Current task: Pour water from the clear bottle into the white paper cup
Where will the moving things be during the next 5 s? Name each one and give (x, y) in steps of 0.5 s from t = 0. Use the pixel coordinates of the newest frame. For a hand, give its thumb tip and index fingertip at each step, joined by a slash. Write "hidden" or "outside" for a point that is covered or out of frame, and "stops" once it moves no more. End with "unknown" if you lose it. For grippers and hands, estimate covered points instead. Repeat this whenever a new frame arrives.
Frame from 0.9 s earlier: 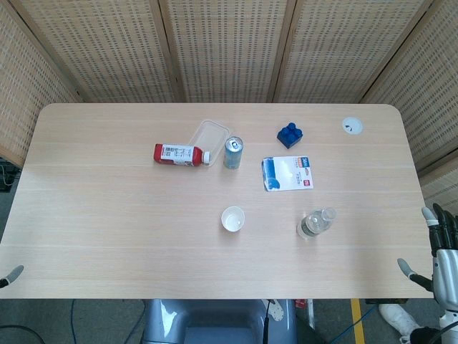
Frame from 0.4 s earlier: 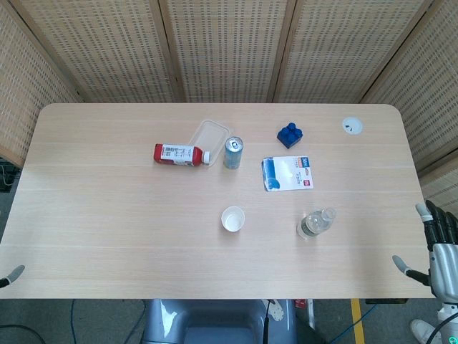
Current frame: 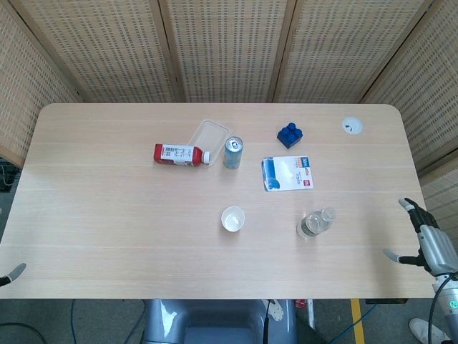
clear plastic water bottle: (316, 224) (316, 224) (316, 224) (309, 223) (308, 222) (307, 215) (293, 207) (283, 198) stops
left robot hand: (25, 264)/(0, 209) (25, 263)/(1, 208) (27, 263)/(6, 207) (27, 262)/(5, 206) (28, 262)/(7, 206) (28, 262)/(8, 206) (29, 260)/(9, 204) stops
right robot hand: (384, 250)/(400, 200) (343, 251)/(347, 206) (312, 242)/(318, 199) (298, 234)/(307, 192) (295, 231)/(300, 208) (292, 225)/(295, 207) (283, 219)/(284, 193) (278, 207)/(275, 186) (278, 207)/(275, 183) stops

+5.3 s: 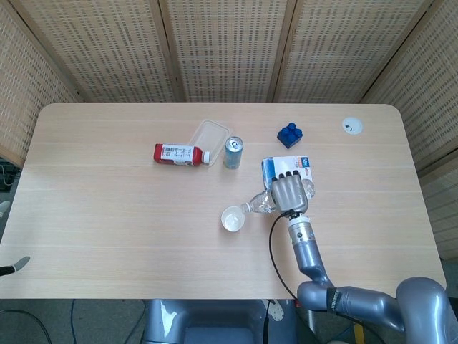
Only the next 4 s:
clear plastic water bottle: (281, 198) (281, 196) (282, 196) (280, 199) (277, 202) (278, 206) (278, 206) (282, 205) (283, 209)
left robot hand: (29, 257)/(9, 202) (29, 257)/(9, 202) (29, 257)/(9, 202) (31, 258)/(11, 203) (32, 259)/(14, 204) (35, 261)/(19, 205) stops
right robot hand: (276, 205)/(274, 181) (275, 204)/(273, 180) (276, 204)/(275, 179) (273, 208)/(273, 184) (270, 214)/(271, 189) (268, 217)/(270, 192) (268, 217)/(270, 191) (272, 218)/(271, 184) (293, 226)/(296, 181)

